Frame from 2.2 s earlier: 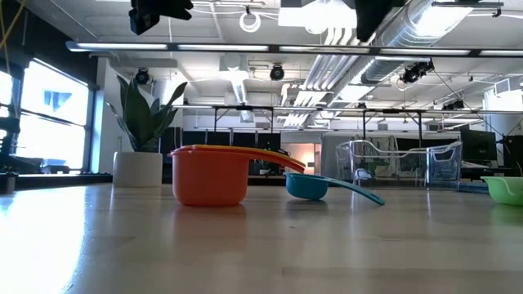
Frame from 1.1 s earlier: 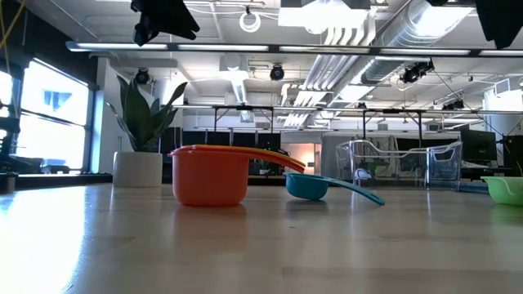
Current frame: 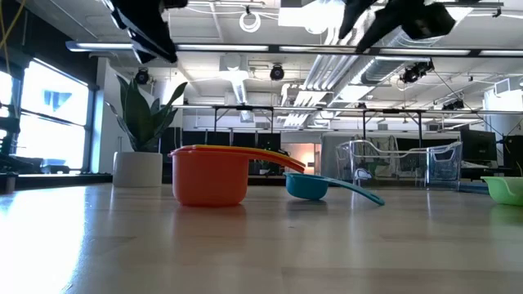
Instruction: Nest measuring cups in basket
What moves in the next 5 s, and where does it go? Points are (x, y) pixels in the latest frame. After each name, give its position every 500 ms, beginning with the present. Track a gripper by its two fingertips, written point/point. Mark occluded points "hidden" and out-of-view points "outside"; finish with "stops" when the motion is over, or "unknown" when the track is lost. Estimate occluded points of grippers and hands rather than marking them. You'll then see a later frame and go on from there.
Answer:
coral measuring cup: (215, 176) (215, 176) (215, 176) (215, 176) (212, 176) (211, 177) (214, 177) (225, 175) (224, 168) (226, 170) (229, 160)
red measuring cup: (216, 170) (216, 170) (216, 170) (216, 170) (214, 167) (212, 164) (215, 164) (225, 166) (224, 159) (226, 160) (229, 149)
yellow measuring cup: (218, 162) (218, 162) (218, 162) (218, 162) (217, 159) (215, 155) (219, 149) (229, 135) (231, 125) (233, 126) (235, 125)
robot's left gripper: (177, 61)/(175, 55) (209, 104)/(208, 100) (215, 132)/(213, 130) (219, 143)/(217, 142) (217, 157)/(216, 157) (217, 158)/(217, 158) (224, 149)/(224, 148) (231, 140)/(231, 139) stops
robot's right gripper: (340, 41)/(354, 54) (319, 46)/(332, 58) (321, 47)/(333, 59) (322, 49)/(334, 60) (323, 49)/(335, 61) (327, 52)/(339, 63) stops

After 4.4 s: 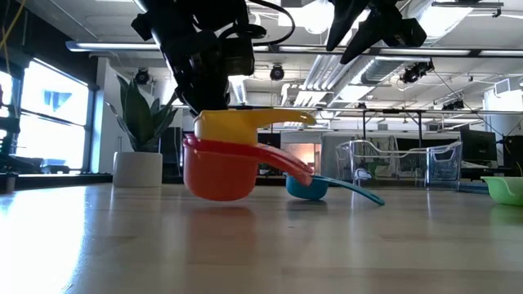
coral measuring cup: (226, 171) (228, 162) (231, 153) (228, 158) (223, 166) (218, 175) (219, 176) (223, 176) (229, 176) stops
red measuring cup: (226, 163) (229, 151) (231, 140) (228, 146) (224, 157) (219, 168) (220, 170) (224, 169) (230, 168) stops
yellow measuring cup: (233, 127) (235, 125) (237, 124) (232, 134) (227, 147) (221, 160) (221, 163) (224, 162) (229, 159) (230, 157) (231, 155)
robot's left gripper: (233, 142)/(233, 141) (233, 142)/(233, 140) (233, 142)/(233, 141) (233, 143)/(234, 139) (242, 138)/(241, 135) (238, 150)/(235, 148) (239, 156)/(237, 156) stops

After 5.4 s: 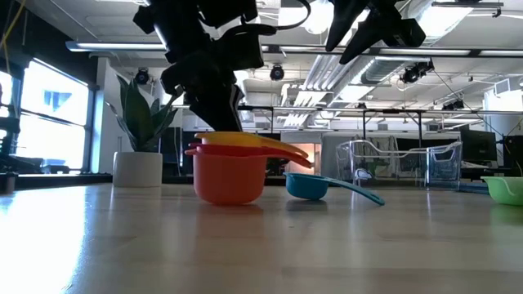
yellow measuring cup: (235, 149) (235, 143) (239, 158) (241, 149) (242, 140) (243, 131) (228, 155) hidden hidden hidden (217, 179)
robot's left gripper: (243, 145)/(242, 145) (242, 145)/(242, 145) (244, 145)/(244, 145) (243, 144)/(243, 144) (247, 119)/(247, 119) (241, 120)/(241, 120) (230, 147)/(230, 147) (227, 154)/(227, 154) (227, 154)/(228, 154) (229, 95)/(230, 93) (221, 44)/(221, 40)
robot's right gripper: (329, 52)/(340, 63) (330, 51)/(342, 63) (330, 51)/(342, 62) (330, 51)/(342, 63) (331, 52)/(343, 63) (331, 52)/(343, 63) (335, 55)/(347, 66) (336, 56)/(348, 67) (338, 57)/(350, 67) (392, 46)/(409, 57) outside

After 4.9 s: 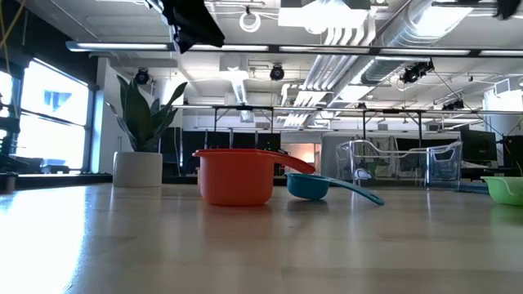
blue measuring cup: hidden hidden hidden hidden hidden hidden hidden (500, 104) (410, 139) (397, 185) (400, 193)
robot's left gripper: (222, 45)/(222, 41) (213, 43)/(213, 39) (217, 35)/(216, 30) (224, 35)/(225, 31) (224, 36)/(225, 31) (221, 38)/(222, 34) (202, 45)/(202, 40) (200, 38)/(199, 33) stops
robot's right gripper: (513, 19)/outside outside outside outside outside outside outside outside (438, 152)/(438, 152) (444, 189)/(444, 189) (425, 171)/(447, 179)

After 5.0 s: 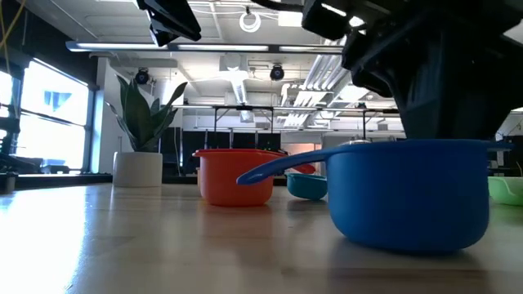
blue measuring cup: (400, 193) (399, 194) (399, 194) (399, 194) (399, 194) (412, 182) (427, 190) (391, 182) (244, 95) (212, 73) (241, 92)
robot's left gripper: (199, 38)/(199, 34) (199, 38)/(199, 34) (199, 38)/(199, 34) (198, 39)/(198, 34) (195, 41)/(196, 36) (195, 42)/(195, 37) (194, 42)/(194, 37) (194, 43)/(194, 38) (170, 32)/(168, 28) outside outside
robot's right gripper: (425, 171)/(447, 179) (423, 117)/(441, 122) (362, 76)/(359, 87) (365, 87)/(354, 97) (371, 128)/(358, 136) (387, 165)/(375, 170) (384, 166)/(377, 170) (385, 162)/(385, 163) (276, 85)/(276, 85) (258, 66)/(258, 66) (270, 83)/(270, 83)

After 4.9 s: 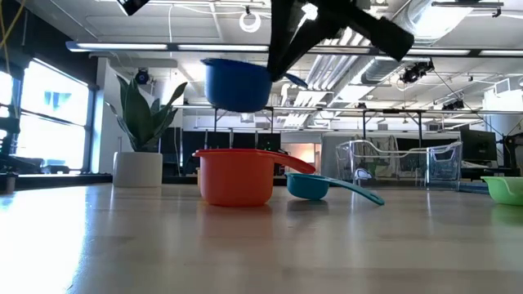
blue measuring cup: (240, 85) (243, 118) (242, 135) (241, 140) (238, 138) (238, 147) (239, 158) (239, 165) stops
robot's right gripper: (272, 77)/(272, 77) (273, 112)/(273, 112) (270, 124)/(270, 124) (271, 127)/(271, 127) (267, 125)/(267, 125) (260, 122)/(272, 129) (265, 112)/(278, 116) (263, 133)/(272, 135) (264, 149)/(273, 151) (266, 157)/(274, 159) (273, 158)/(282, 160)

